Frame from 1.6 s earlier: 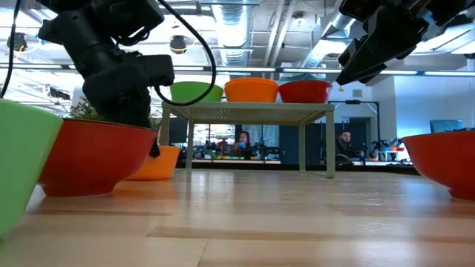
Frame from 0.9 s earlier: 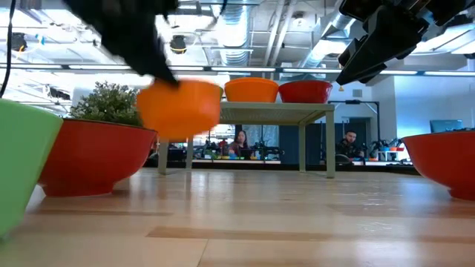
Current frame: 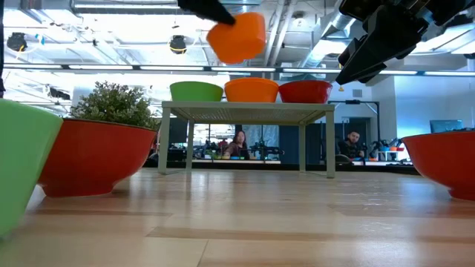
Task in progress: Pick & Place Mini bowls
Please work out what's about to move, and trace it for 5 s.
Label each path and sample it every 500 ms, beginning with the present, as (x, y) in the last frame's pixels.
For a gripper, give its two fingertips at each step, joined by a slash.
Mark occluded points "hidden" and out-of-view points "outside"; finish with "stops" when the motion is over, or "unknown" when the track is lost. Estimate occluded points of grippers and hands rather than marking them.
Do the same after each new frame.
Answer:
orange bowl: (237, 38) (240, 53) (244, 67) (246, 79) (245, 86) stops
robot's left gripper: (233, 24)/(233, 23) (242, 35)/(242, 35) (245, 61)/(245, 61) (241, 73)/(241, 73) (245, 69)/(244, 69) (248, 40)/(245, 36) (187, 49)/(177, 37) (47, 72)/(34, 49) outside outside outside
robot's right gripper: (346, 74)/(339, 81) (346, 74)/(338, 81) (346, 74)/(337, 80) (345, 74)/(337, 80) (346, 74)/(337, 80) (345, 73)/(336, 79) (338, 63)/(330, 70) (317, 27)/(310, 37) (306, 23)/(300, 32) (285, 23)/(282, 28) (281, 35)/(279, 38)

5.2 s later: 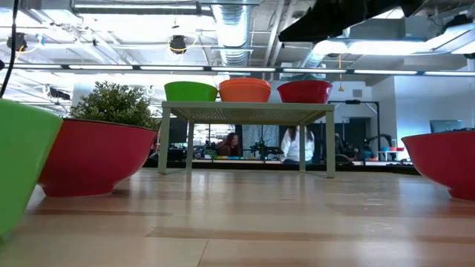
green bowl: hidden hidden (1, 90) (89, 63) (187, 17) (193, 49) (191, 71) (188, 69) (183, 76) (189, 81) (195, 84)
robot's left gripper: outside outside outside (75, 31)/(75, 31) outside (181, 50)/(181, 50) (177, 73)/(177, 73) (163, 72)/(163, 72) (161, 78)/(161, 78) (165, 87)/(165, 87) (180, 80)/(178, 81)
robot's right gripper: (280, 36)/(279, 38) (280, 36)/(279, 38) (281, 36)/(279, 38) (280, 35)/(279, 39) (286, 51)/(285, 56) (276, 72)/(274, 75) (274, 69)/(271, 72) stops

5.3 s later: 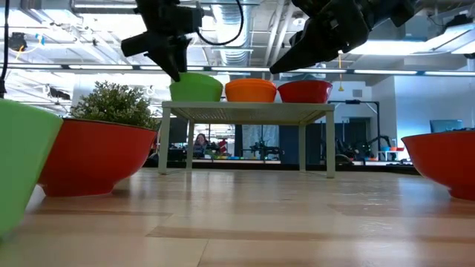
green bowl: (21, 165) (21, 165) (21, 165) (21, 165) (21, 165) (27, 166) (25, 165) (52, 34) (108, 14) (168, 30) (184, 45)
robot's left gripper: (184, 75)/(178, 80) (187, 38)/(183, 43) (150, 4)/outside (130, 18)/outside outside outside outside outside (114, 25)/(114, 25) (151, 39)/(151, 39) (172, 65)/(172, 65)
robot's right gripper: (274, 69)/(271, 71) (273, 68)/(270, 70) (271, 44)/(267, 49) (255, 19)/(253, 22) outside outside outside outside outside (251, 0)/(246, 3) (251, 1)/(246, 3)

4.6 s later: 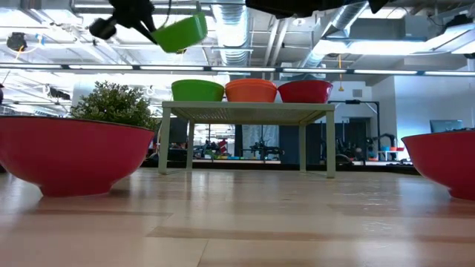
green bowl: (180, 33) (185, 47) (191, 61) (195, 74) (197, 83) stops
robot's left gripper: (157, 45)/(157, 45) (173, 63)/(173, 63) (165, 76)/(165, 75) (169, 76)/(172, 75) (173, 75)/(178, 72) (174, 74)/(179, 71) (176, 73)/(181, 70) (174, 77)/(179, 74) (176, 75)/(180, 72) (163, 35)/(167, 31) (158, 59)/(159, 56)
robot's right gripper: (251, 1)/(246, 3) (251, 1)/(246, 3) (253, 7)/(248, 9) (255, 13)/(250, 14) (255, 13)/(250, 15) (256, 15)/(251, 17) (257, 18)/(252, 20) (257, 18)/(252, 20) (257, 18)/(252, 19) (257, 18)/(252, 20) (268, 37)/(263, 43)

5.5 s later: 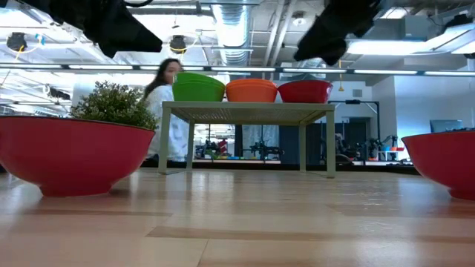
red bowl: (450, 163) (450, 163) (450, 163) (450, 163) (450, 163) (450, 163) (449, 163) (443, 164) (416, 134) (363, 56) (304, 46)
robot's left gripper: (161, 48)/(161, 44) (162, 46)/(162, 42) (163, 44)/(163, 40) (167, 33)/(167, 29) (168, 31)/(168, 27) (168, 31)/(168, 27) (168, 29)/(168, 25) (169, 28)/(169, 24) stops
robot's right gripper: (300, 49)/(295, 58) (365, 91)/(367, 98) (421, 136)/(420, 141) (442, 122)/(433, 122) (452, 125)/(432, 127) outside/(453, 129) (452, 149)/(439, 153) (435, 153)/(433, 154) (410, 131)/(410, 131) (344, 60)/(344, 60) (308, 37)/(308, 37)

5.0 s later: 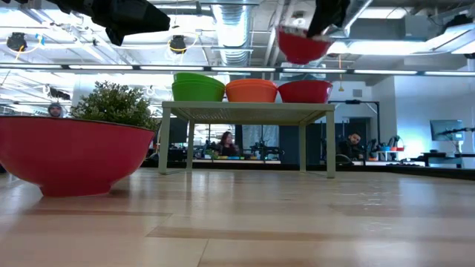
red bowl: (304, 46) (306, 63) (307, 78) (306, 84) (305, 88) stops
robot's left gripper: (169, 26)/(169, 21) (169, 26)/(169, 21) (169, 23)/(169, 18) (169, 23)/(169, 17) (170, 22)/(169, 17) (170, 20)/(170, 15) (170, 18)/(169, 12) (169, 12)/(167, 5) outside (180, 9)/(180, 3) (183, 11)/(183, 5)
robot's right gripper: (308, 37)/(308, 37) (313, 65)/(313, 65) (312, 76)/(312, 77) (308, 91)/(308, 91) (310, 90)/(312, 92) (310, 61)/(311, 64) (303, 19)/(302, 24) (330, 14)/(327, 19) (387, 43)/(380, 52) outside outside

